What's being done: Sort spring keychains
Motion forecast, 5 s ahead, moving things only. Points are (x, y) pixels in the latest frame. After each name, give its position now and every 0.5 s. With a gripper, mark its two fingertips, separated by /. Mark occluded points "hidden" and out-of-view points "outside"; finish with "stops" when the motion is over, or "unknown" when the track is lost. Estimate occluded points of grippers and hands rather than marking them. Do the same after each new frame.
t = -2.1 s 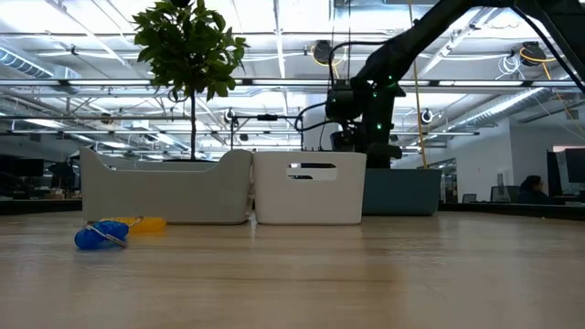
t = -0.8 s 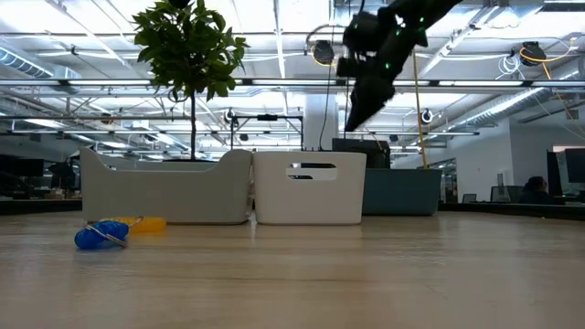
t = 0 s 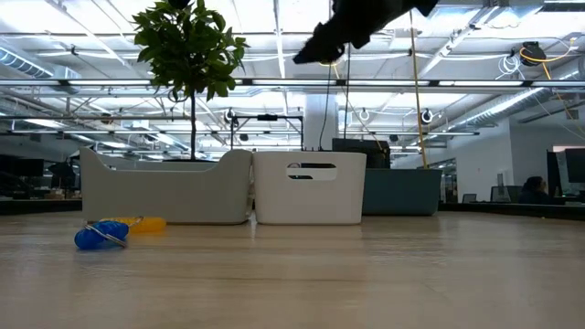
yellow spring keychain: (133, 225) (133, 225) (133, 225) (133, 225) (133, 225) (132, 225) (125, 224) (119, 224) (134, 187) (165, 121) (193, 48)
robot's left gripper: outside outside (209, 11)/outside (178, 90)/(138, 83) (144, 155)/(88, 160) (139, 201)/(77, 213) (133, 231)/(76, 246) (96, 242)/(91, 243) (113, 224)/(113, 224) (151, 112)/(150, 112) (182, 46)/(181, 46)
robot's right gripper: (306, 48)/(297, 62) outside outside outside outside outside outside outside outside outside outside

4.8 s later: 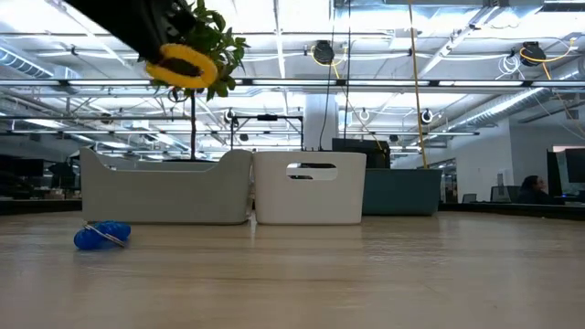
yellow spring keychain: (181, 66) (211, 21) hidden (240, 3) hidden hidden hidden hidden hidden (346, 37) (329, 95)
robot's left gripper: (168, 63)/(168, 63) (198, 19)/(198, 19) outside outside outside outside outside outside (256, 11)/outside (206, 64)/(188, 28) (175, 95)/(158, 63)
robot's right gripper: outside outside outside outside outside outside outside outside outside (343, 21)/(343, 21) (324, 92)/(324, 92)

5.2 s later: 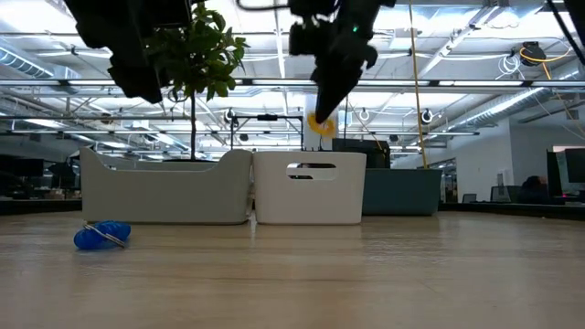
yellow spring keychain: (321, 124) (310, 169) hidden hidden hidden hidden hidden hidden hidden hidden hidden
robot's left gripper: (162, 101)/(144, 69) (92, 99)/(56, 55) (42, 88)/outside outside outside outside outside outside outside outside outside
robot's right gripper: (320, 118)/(320, 118) (309, 162)/(309, 162) (302, 168)/(300, 167) (307, 134)/(303, 133) (322, 77)/(318, 81) (325, 65)/(322, 73) stops

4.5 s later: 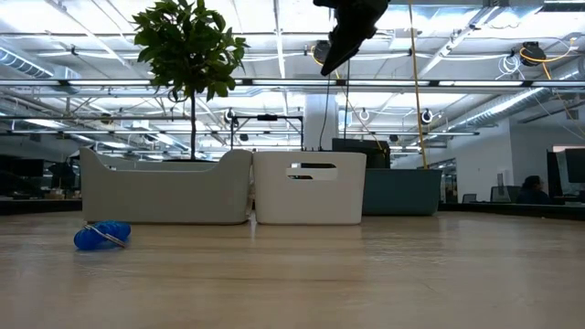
yellow spring keychain: hidden hidden hidden hidden hidden hidden hidden hidden hidden (342, 1) (328, 57)
robot's left gripper: outside outside outside outside outside outside outside outside outside outside (194, 30)/outside
robot's right gripper: (327, 65)/(324, 74) (326, 65)/(323, 73) (330, 64)/(324, 72) (307, 7)/(301, 22) outside outside outside outside outside outside (326, 45)/(326, 45)

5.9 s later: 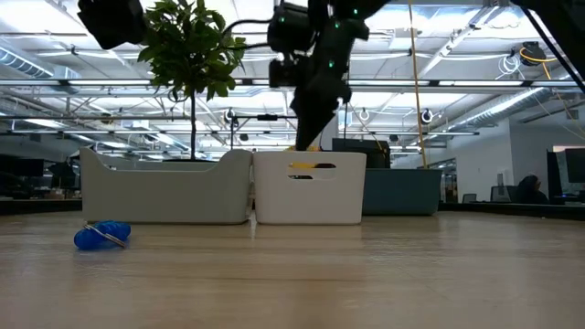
robot's left gripper: (143, 40)/outside (139, 40)/outside (136, 40)/outside (118, 32)/outside (85, 45)/outside (16, 44)/outside outside outside outside outside outside
robot's right gripper: (301, 148)/(301, 148) (305, 185)/(305, 185) (304, 188)/(300, 183) (307, 154)/(300, 148) (303, 97)/(299, 95) (300, 75)/(298, 76) outside outside outside outside outside

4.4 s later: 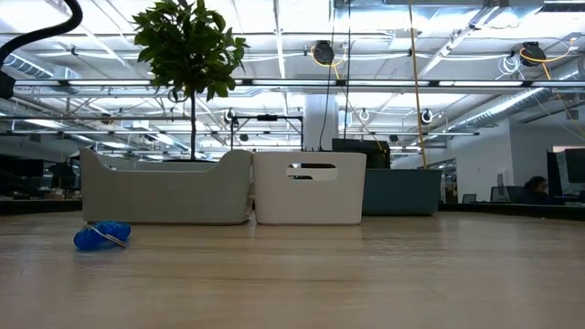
blue spring keychain: hidden hidden (40, 101) (129, 26) hidden hidden hidden hidden (210, 87) (184, 144) hidden
robot's left gripper: outside outside (18, 129)/(17, 129) outside outside outside outside outside (216, 77)/(216, 76) (191, 148)/(191, 148) (164, 178)/(164, 178)
robot's right gripper: outside outside outside outside outside outside outside outside (447, 30)/(427, 52) (461, 53)/(440, 72) (464, 67)/(444, 85)

